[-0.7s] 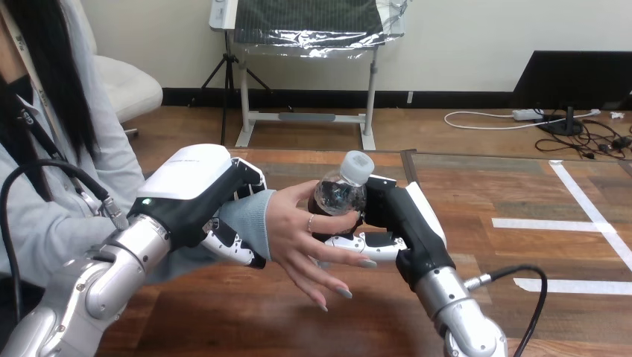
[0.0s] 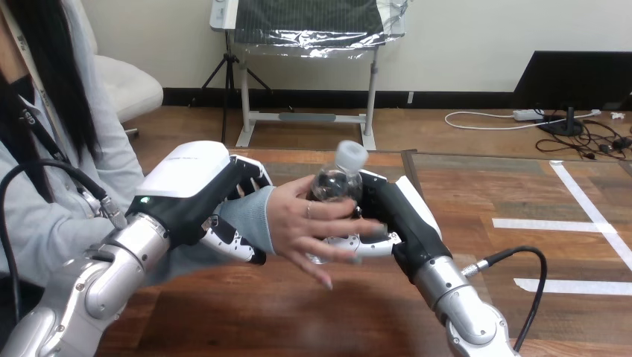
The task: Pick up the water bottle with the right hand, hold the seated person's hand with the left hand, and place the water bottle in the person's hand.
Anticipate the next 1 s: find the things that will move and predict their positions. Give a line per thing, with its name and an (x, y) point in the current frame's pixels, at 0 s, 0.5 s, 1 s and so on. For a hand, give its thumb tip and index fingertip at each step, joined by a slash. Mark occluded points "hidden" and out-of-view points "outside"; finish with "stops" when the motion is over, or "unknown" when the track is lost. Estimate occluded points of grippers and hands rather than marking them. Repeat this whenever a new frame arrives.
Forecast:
clear water bottle with white cap: (334, 203) (326, 188) (319, 178)
left robot hand: (263, 259)/(272, 188) (274, 254)/(282, 172) (282, 257)/(286, 154)
right robot hand: (311, 241)/(337, 178) (293, 241)/(331, 173) (326, 237)/(343, 171)
person's hand: (329, 177)/(355, 203) (317, 167)/(349, 185) (309, 159)/(341, 170)

